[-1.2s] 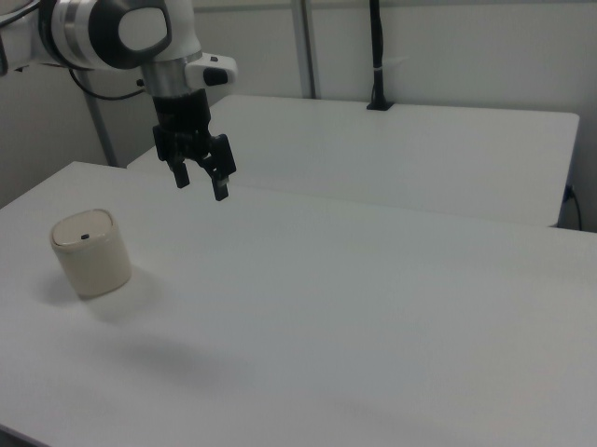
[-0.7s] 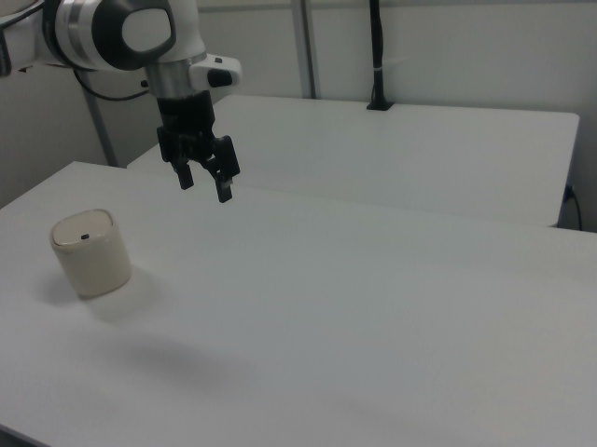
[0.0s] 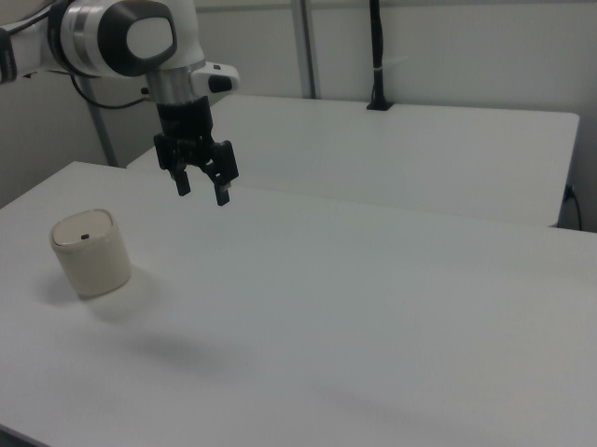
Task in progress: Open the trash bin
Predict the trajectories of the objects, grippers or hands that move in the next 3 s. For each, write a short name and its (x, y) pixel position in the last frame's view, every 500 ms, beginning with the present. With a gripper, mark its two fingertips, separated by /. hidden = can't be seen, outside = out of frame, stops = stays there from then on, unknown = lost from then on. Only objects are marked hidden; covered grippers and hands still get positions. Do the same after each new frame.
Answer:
cream trash bin lid: (82, 227) (82, 227) (82, 227) (83, 226) (82, 219) (77, 208) (71, 196)
gripper: (224, 203)/(188, 194) (152, 193)/(142, 192) (84, 213)/(83, 213) (84, 230)/(83, 230) (85, 224)/(85, 224) (128, 193)/(125, 193) (200, 191)/(166, 185)

